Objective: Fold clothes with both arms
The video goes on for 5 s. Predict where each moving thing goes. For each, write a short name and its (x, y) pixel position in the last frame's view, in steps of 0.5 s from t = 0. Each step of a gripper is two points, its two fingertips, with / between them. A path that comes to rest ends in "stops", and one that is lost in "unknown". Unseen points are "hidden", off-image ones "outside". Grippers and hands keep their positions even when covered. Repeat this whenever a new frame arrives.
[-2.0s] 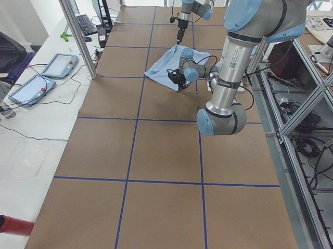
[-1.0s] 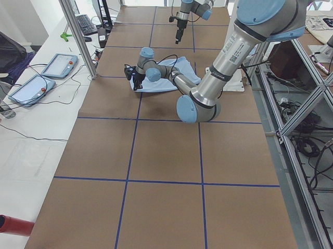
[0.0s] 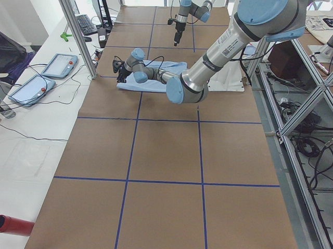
robot's left gripper: (118, 82)/(118, 81) (115, 88)/(113, 78) (125, 90)/(123, 80) (131, 87)/(130, 76) stops
robot's right gripper: (175, 47)/(178, 44) (172, 53)/(174, 50) (169, 61)/(170, 55) (170, 66)/(169, 58) (172, 67)/(170, 59) (172, 67)/(171, 59) (172, 66)/(171, 58) (170, 61)/(169, 52) (168, 57)/(166, 49) (161, 63)/(159, 54) (158, 66)/(157, 57)

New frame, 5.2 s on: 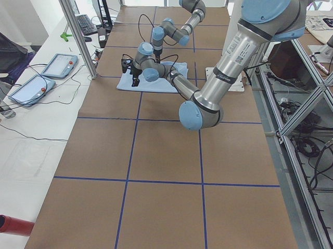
robot's left gripper: (133, 86)/(131, 75) (133, 85)/(131, 74) (134, 84)/(132, 73) (149, 81)/(146, 70) (175, 84)/(169, 75) (185, 91)/(178, 82) (188, 93)/(181, 86) (187, 94)/(181, 88) (185, 92)/(184, 91) (184, 90)/(184, 90) (187, 87)/(186, 87)
robot's right gripper: (158, 66)/(157, 57) (154, 61)/(153, 52) (149, 54)/(148, 46) (152, 53)/(150, 46) (159, 49)/(158, 43) (161, 51)/(161, 45) (162, 51)/(161, 45) (162, 51)/(161, 45) (162, 51)/(161, 45) (162, 52)/(162, 45) (166, 56)/(167, 50)

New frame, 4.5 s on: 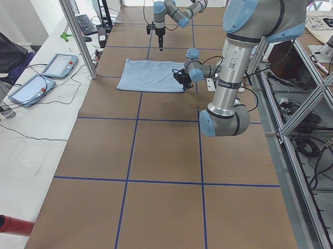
robot's right gripper: (162, 51)/(162, 45) (166, 56)/(167, 50) (178, 64)/(181, 59) (183, 68)/(188, 63) (185, 69)/(190, 64) (185, 70)/(190, 64) (185, 70)/(190, 64) (185, 70)/(189, 65) stops

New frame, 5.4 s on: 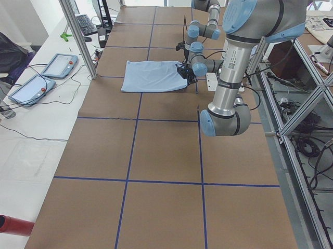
light blue shirt: (156, 76) (160, 77) (165, 77) (170, 78) (168, 79) (164, 79) (162, 79) (160, 79) stops
robot's left gripper: (188, 85)/(188, 85) (189, 83)/(189, 83) (198, 79)/(197, 79) (205, 78)/(205, 78) (191, 78)/(190, 78) (172, 80)/(172, 80) (145, 88)/(145, 87) (138, 94)/(134, 85) (135, 95)/(133, 85) (120, 119)/(123, 106) (116, 155)/(123, 140)
robot's right gripper: (185, 70)/(186, 68) (185, 69)/(185, 69) (191, 63)/(191, 63) (197, 61)/(197, 61) (180, 62)/(180, 62) (166, 64)/(167, 64) (149, 66)/(150, 65) (137, 65)/(142, 61) (141, 62)/(146, 55) (144, 38)/(146, 31) (155, 14)/(154, 9)

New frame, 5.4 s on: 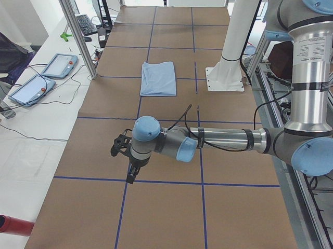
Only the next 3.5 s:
robot's left gripper: (131, 179)/(139, 162) (140, 191)/(147, 173) (144, 182)/(149, 164) (148, 181)/(152, 162) stops

